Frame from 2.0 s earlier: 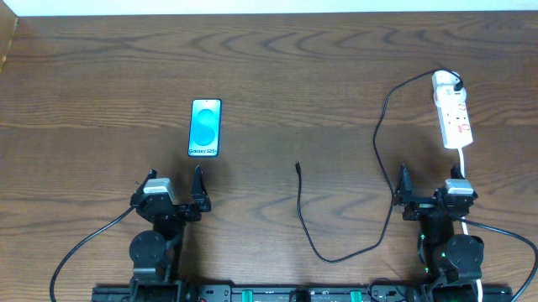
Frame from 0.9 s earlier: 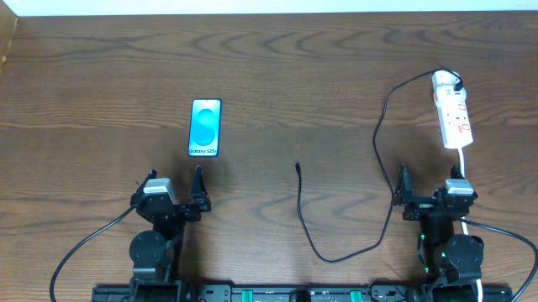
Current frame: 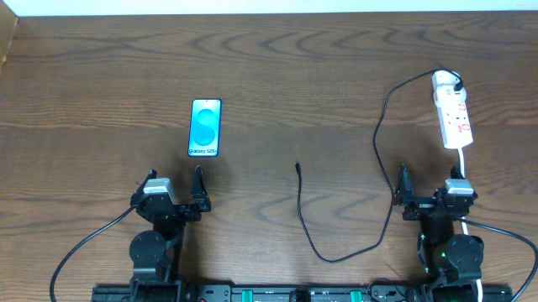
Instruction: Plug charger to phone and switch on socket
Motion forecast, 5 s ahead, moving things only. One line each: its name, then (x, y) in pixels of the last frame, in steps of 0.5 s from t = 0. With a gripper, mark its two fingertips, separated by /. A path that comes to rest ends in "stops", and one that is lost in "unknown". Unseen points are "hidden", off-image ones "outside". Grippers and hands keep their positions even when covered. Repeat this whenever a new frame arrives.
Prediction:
robot's left gripper: (157, 173)/(198, 169) (157, 173)/(198, 169) (157, 173)/(198, 169) (157, 173)/(198, 169) (157, 173)/(198, 169) (157, 173)/(198, 169) (157, 173)/(198, 169) (156, 172)/(198, 169) (158, 175)/(199, 172) (149, 143)/(193, 140) (159, 123)/(201, 120)

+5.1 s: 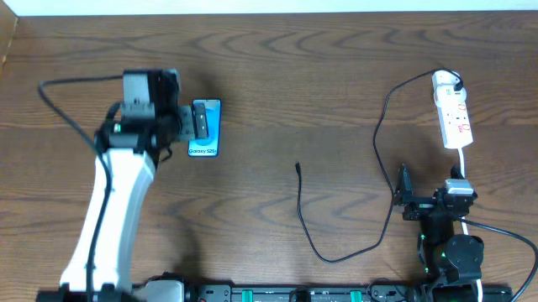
robot's left gripper: (160, 120)/(202, 117) (164, 105)/(205, 101) (188, 114)/(225, 113) (187, 115)/(222, 114) (187, 121)/(222, 120) (187, 121)/(222, 120) (189, 126)/(223, 125) stops

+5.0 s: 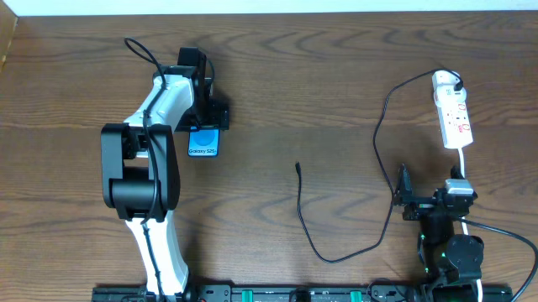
blue-screen smartphone: (204, 128) (204, 128) (204, 128) (204, 128) (204, 128) (204, 128) (205, 119) (213, 113) (246, 118) (265, 111) (269, 105)
robot's left gripper: (190, 128)/(223, 127) (192, 129)/(221, 128) (193, 129)/(220, 128) (193, 128)/(219, 128) (193, 128)/(219, 128) (193, 129)/(219, 128) (191, 121)/(217, 121) (202, 111)/(228, 104) (245, 125)/(260, 102) (264, 122)/(270, 89) (267, 121)/(271, 87)

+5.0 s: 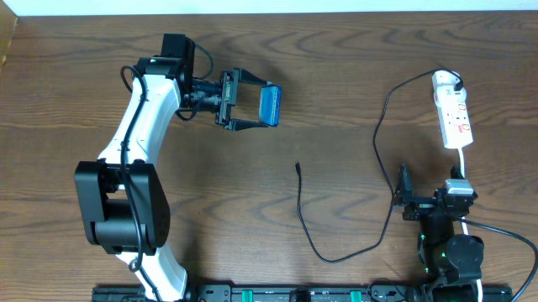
blue-screen smartphone: (269, 105) (271, 103) (271, 103) (271, 103) (253, 110) (235, 117) (222, 120) (215, 119) stops
robot's left gripper: (267, 121)/(271, 87) (269, 119)/(273, 85) (269, 119)/(273, 84) (269, 119)/(273, 84) (263, 123)/(269, 91) (232, 131)/(243, 103) (210, 132)/(222, 106) (203, 129)/(216, 103) stops
robot's right gripper: (403, 167)/(451, 168) (403, 167)/(451, 168) (403, 167)/(451, 168) (403, 167)/(451, 168) (403, 167)/(451, 168) (403, 167)/(451, 168) (403, 167)/(451, 168) (404, 166)/(451, 168) (409, 163)/(458, 166) (411, 161)/(460, 164) (398, 155)/(446, 152)

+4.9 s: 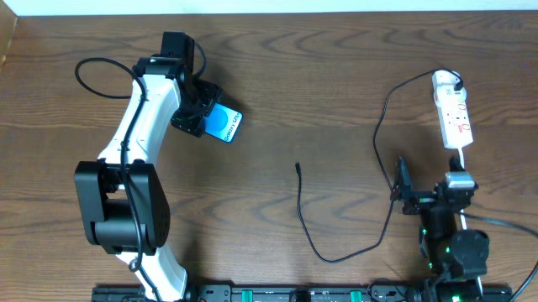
blue-screen smartphone: (214, 118) (214, 118) (216, 118) (220, 119) (237, 122) (253, 125) (264, 127) (266, 128) (267, 128) stops
robot's left gripper: (203, 129)/(215, 103) (203, 129)/(215, 103) (205, 129)/(217, 103) (212, 130)/(220, 103) (231, 133)/(240, 105) (250, 138)/(260, 111) (262, 140)/(272, 112) stops
robot's right gripper: (400, 159)/(448, 157) (358, 112)/(396, 101) (325, 95)/(347, 90) (313, 94)/(329, 110) (282, 112)/(301, 127) (273, 122)/(294, 133) (274, 122)/(295, 132) (272, 126)/(288, 132) (273, 128)/(284, 132) (270, 129)/(277, 131) (273, 129)/(276, 130)

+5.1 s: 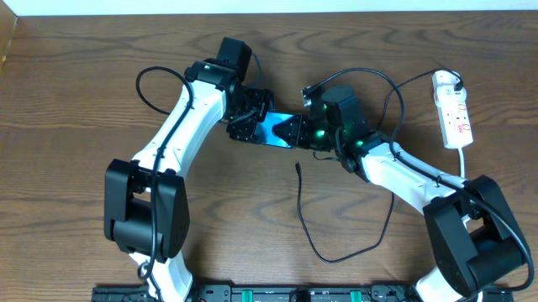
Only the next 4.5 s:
blue-screen smartphone: (272, 128) (282, 127) (314, 103) (304, 82) (300, 69) (302, 63) stops
robot's left gripper: (264, 140)/(272, 112) (263, 140)/(274, 107) (258, 115)/(272, 82) (261, 88)/(276, 54) (269, 76)/(282, 41) (274, 68)/(285, 32) (280, 60)/(291, 24) (282, 52)/(290, 29) (284, 46)/(288, 35) (286, 41)/(287, 38)
robot's right gripper: (274, 129)/(274, 129) (282, 125)/(282, 125) (321, 103)/(321, 103) (313, 80)/(313, 80) (306, 69)/(306, 69) (306, 64)/(306, 64) stops

